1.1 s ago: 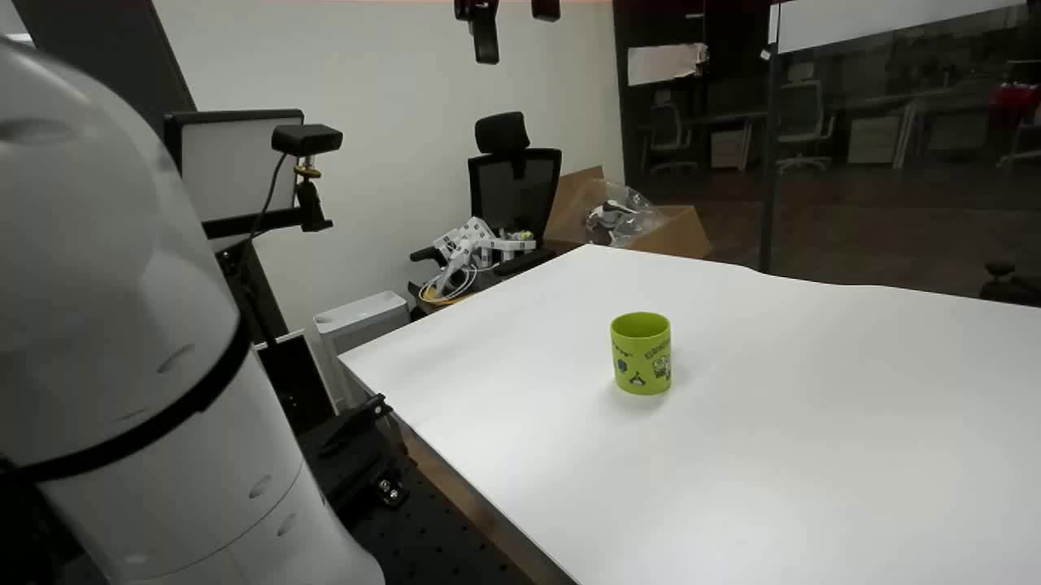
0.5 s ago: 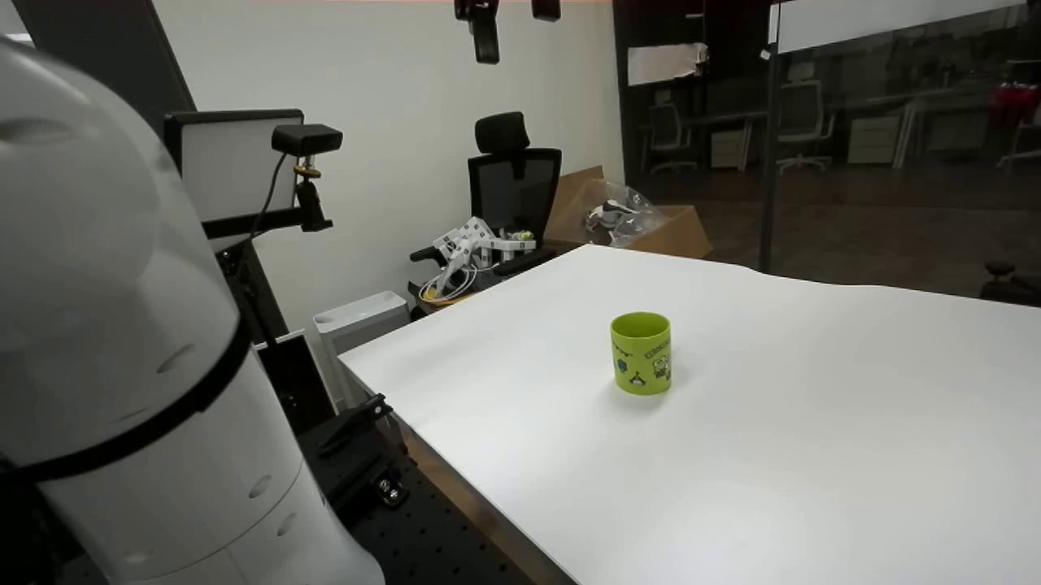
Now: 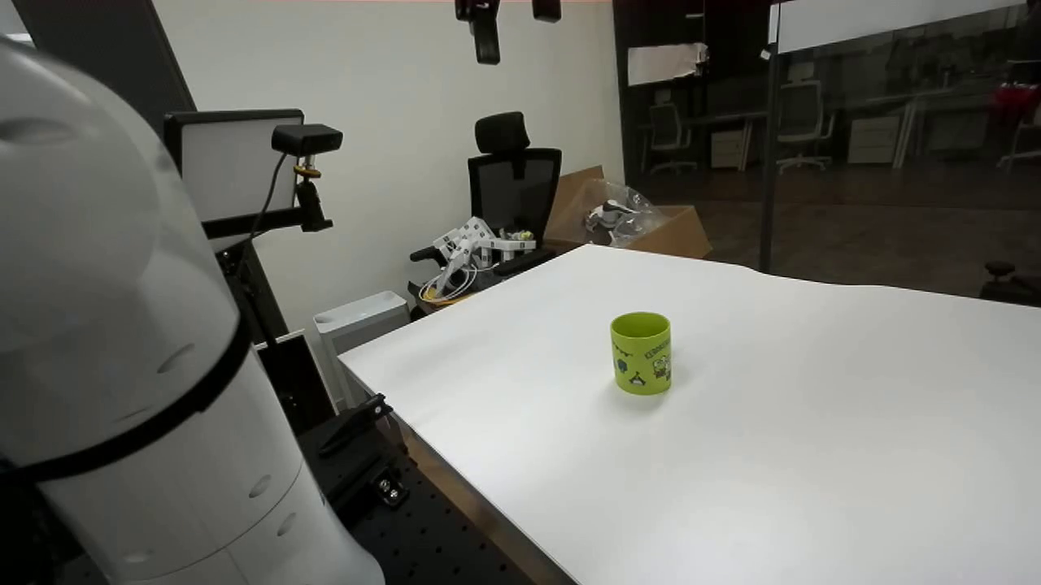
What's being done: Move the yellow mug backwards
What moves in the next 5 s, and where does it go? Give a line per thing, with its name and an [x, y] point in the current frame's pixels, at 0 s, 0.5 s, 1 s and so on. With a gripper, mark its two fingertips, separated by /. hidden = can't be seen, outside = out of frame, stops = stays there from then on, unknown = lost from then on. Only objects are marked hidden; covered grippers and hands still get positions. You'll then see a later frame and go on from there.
gripper: [550, 19]/[495, 60] [641, 58]/[587, 79] [696, 175]/[642, 177] [695, 189]/[641, 190] [692, 254]/[638, 250] [696, 300]/[640, 299] [696, 308]/[641, 307] [689, 315]/[641, 305] [688, 325]/[643, 311] stops

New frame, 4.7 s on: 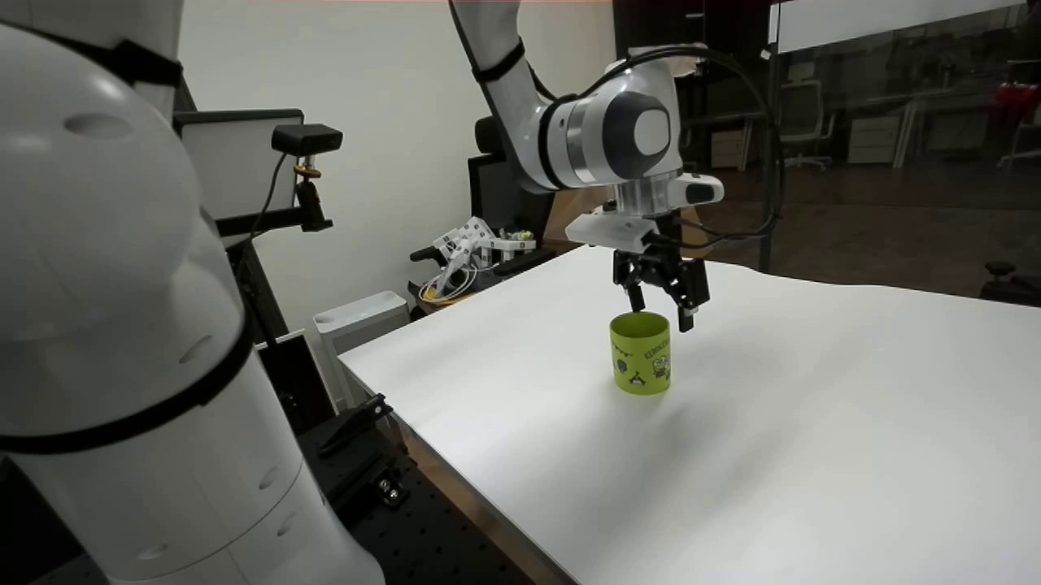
yellow-green printed mug: [641, 353] [641, 353] [641, 353] [641, 354] [641, 357] [626, 354] [646, 348] [681, 343] [754, 341] [777, 337] [792, 331]
gripper: [686, 327]/[641, 312] [675, 336]/[631, 317] [673, 353]/[630, 328] [680, 360]/[650, 339] [661, 357]/[653, 352] [649, 354]/[644, 351] [648, 353]/[643, 351] [695, 340]/[691, 337] [773, 341]/[770, 338] [777, 337]/[776, 334] [784, 330]/[785, 326]

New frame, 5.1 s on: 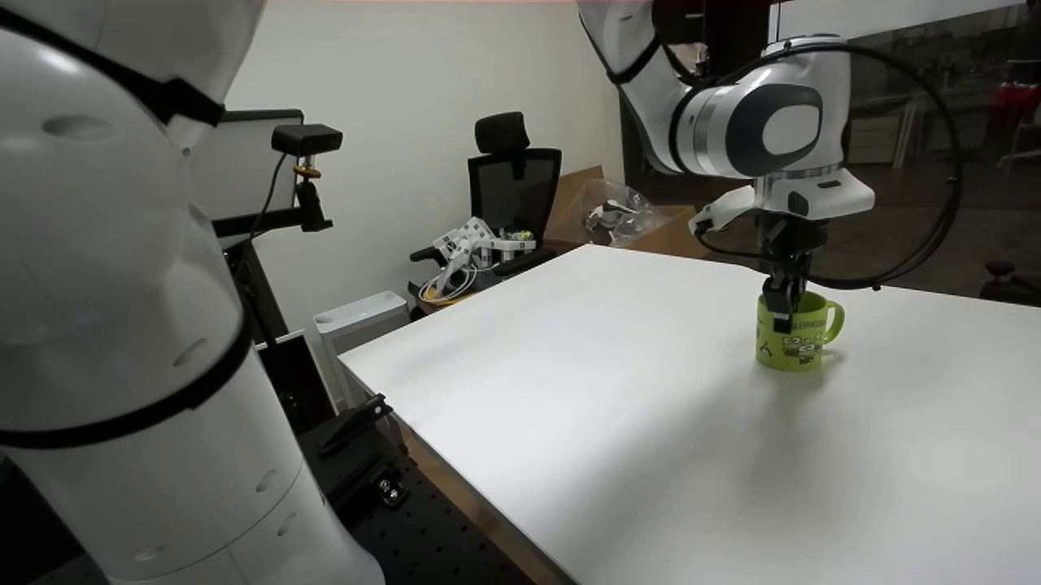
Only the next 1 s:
gripper: [784, 330]/[787, 325] [785, 328]/[799, 307] [772, 300]/[792, 267]

